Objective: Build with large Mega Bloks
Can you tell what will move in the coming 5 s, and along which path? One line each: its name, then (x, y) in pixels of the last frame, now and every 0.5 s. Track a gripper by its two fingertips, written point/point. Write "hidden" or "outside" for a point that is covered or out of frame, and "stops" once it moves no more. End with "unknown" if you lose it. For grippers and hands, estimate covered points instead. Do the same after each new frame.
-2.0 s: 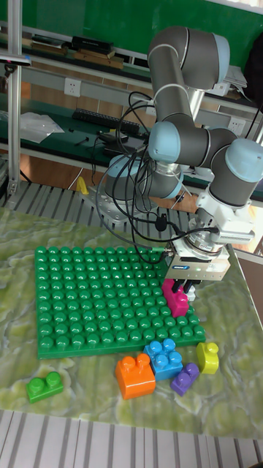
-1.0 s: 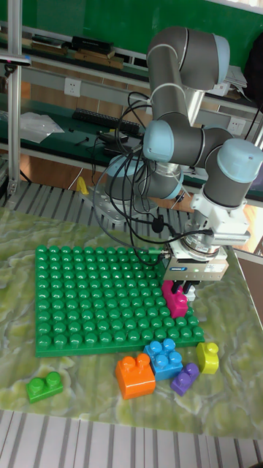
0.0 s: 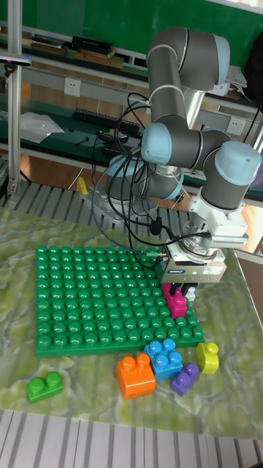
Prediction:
robot gripper: (172, 294)/(183, 295) (173, 295)/(184, 296) (173, 296)/(185, 296) (173, 297)/(185, 297) (173, 297)/(185, 297) (171, 296)/(188, 294) (177, 296)/(191, 288) (190, 296)/(198, 285) (207, 296)/(208, 285) (197, 296)/(196, 283) (188, 296)/(184, 282)

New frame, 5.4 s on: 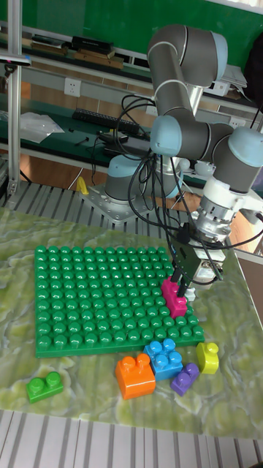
pink three-stud block: (174, 297) (174, 297) (174, 297) (174, 297) (174, 297) (174, 297) (174, 292) stops
robot gripper: (180, 296)/(174, 281) (181, 297)/(174, 279) (182, 297)/(173, 277) (183, 298)/(173, 276) (182, 298)/(173, 278) (181, 297)/(174, 283) (182, 297)/(173, 277) (183, 294)/(173, 273) (182, 290)/(173, 271) (181, 285)/(173, 269) (183, 286)/(173, 271)

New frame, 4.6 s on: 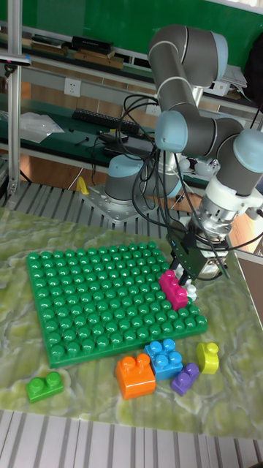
robot gripper: (181, 284)/(173, 269) (183, 287)/(173, 272) (183, 288)/(173, 273) (182, 289)/(172, 274) (181, 290)/(171, 275) (181, 290)/(171, 275) (181, 291)/(171, 276) (182, 287)/(172, 272) (186, 277)/(177, 263) (196, 266)/(193, 255) (208, 263)/(209, 255)

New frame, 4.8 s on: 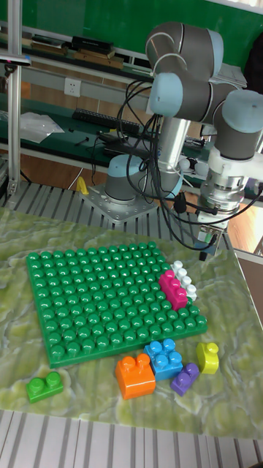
robot gripper: (202, 260)/(203, 251) (216, 268)/(219, 262) (229, 276)/(234, 274) (225, 276)/(232, 275) (214, 273)/(222, 272) (203, 270)/(213, 270) (196, 273)/(208, 272) (186, 276)/(203, 276) (185, 278)/(201, 277) (183, 279)/(199, 278) (182, 281)/(198, 280)

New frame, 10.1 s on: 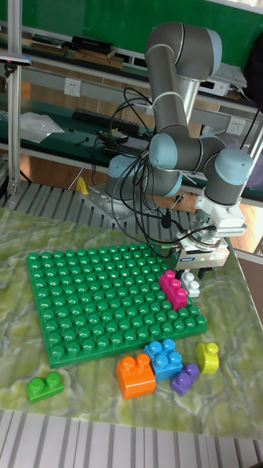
white four-stud block: (187, 278) (187, 278) (187, 278) (190, 274) (195, 268) (198, 263) (193, 254) (186, 248) (174, 254) (163, 261) (156, 265)
robot gripper: (178, 278)/(200, 278) (179, 278)/(197, 277) (181, 278)/(193, 277) (185, 273)/(197, 272) (190, 267)/(202, 266) (194, 262)/(206, 261) (188, 254)/(200, 252) (182, 248)/(193, 246) (171, 255)/(182, 252) (159, 261)/(171, 258) (152, 265)/(165, 262)

